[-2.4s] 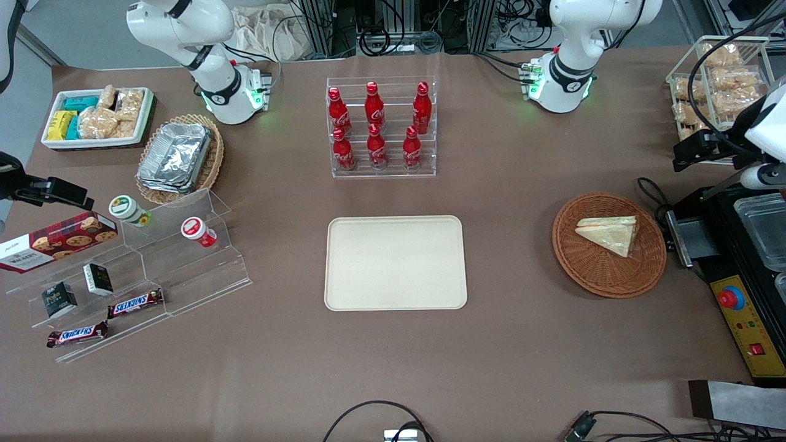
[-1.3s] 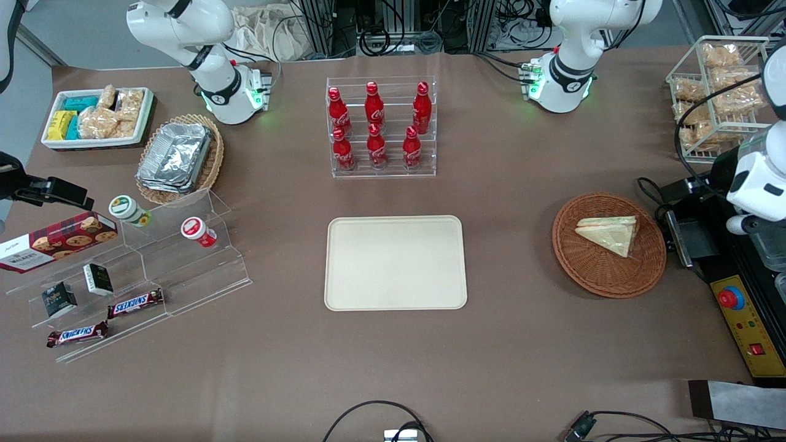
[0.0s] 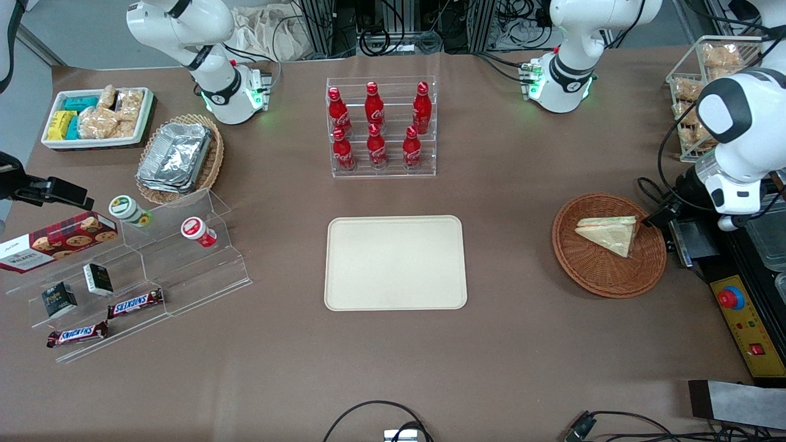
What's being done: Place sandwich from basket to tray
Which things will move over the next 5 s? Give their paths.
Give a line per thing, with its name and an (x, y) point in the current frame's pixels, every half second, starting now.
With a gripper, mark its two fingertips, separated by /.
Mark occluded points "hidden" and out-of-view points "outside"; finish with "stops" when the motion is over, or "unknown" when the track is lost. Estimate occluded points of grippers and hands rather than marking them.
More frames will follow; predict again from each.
wrapped triangular sandwich: (609, 233) (609, 233) (609, 233) (609, 233) (609, 233) (607, 235) (607, 235) (609, 226) (582, 221) (553, 216) (508, 221)
gripper: (646, 223)/(664, 199) (632, 226)/(645, 202) (627, 232)/(638, 208) (621, 238)/(631, 214) (613, 242)/(622, 219) (611, 235)/(614, 229) (614, 234)/(617, 230) (623, 220)/(627, 217) (589, 216)/(595, 214) (556, 208)/(562, 207) (506, 207)/(512, 208)

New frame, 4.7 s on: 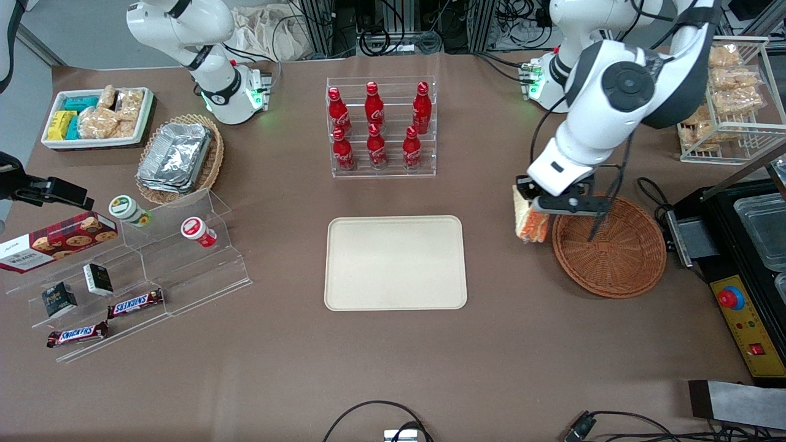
wrapped triangular sandwich: (529, 214) (490, 226) (458, 238) (444, 242) hidden hidden hidden hidden hidden (443, 246) (443, 246)
gripper: (531, 205)/(537, 205) (490, 213)/(497, 214) (461, 225)/(467, 226) (443, 232)/(449, 232) (438, 239)/(444, 240) (439, 240)/(445, 240) (439, 242)/(446, 243) (431, 241)/(453, 243) (430, 244)/(455, 246) (436, 251)/(464, 252) (472, 264)/(504, 261)

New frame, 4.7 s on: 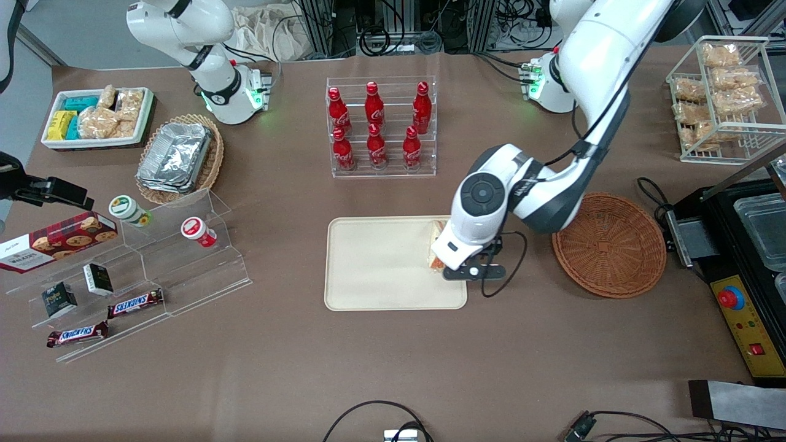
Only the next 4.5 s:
gripper: (450, 256)/(479, 255) (485, 268)/(521, 263) (504, 276)/(544, 268) (554, 273)/(599, 265) (586, 254)/(634, 250) (644, 221)/(697, 222) (667, 188)/(722, 190) (676, 166)/(734, 167) (672, 166)/(729, 167) (657, 164)/(711, 168)

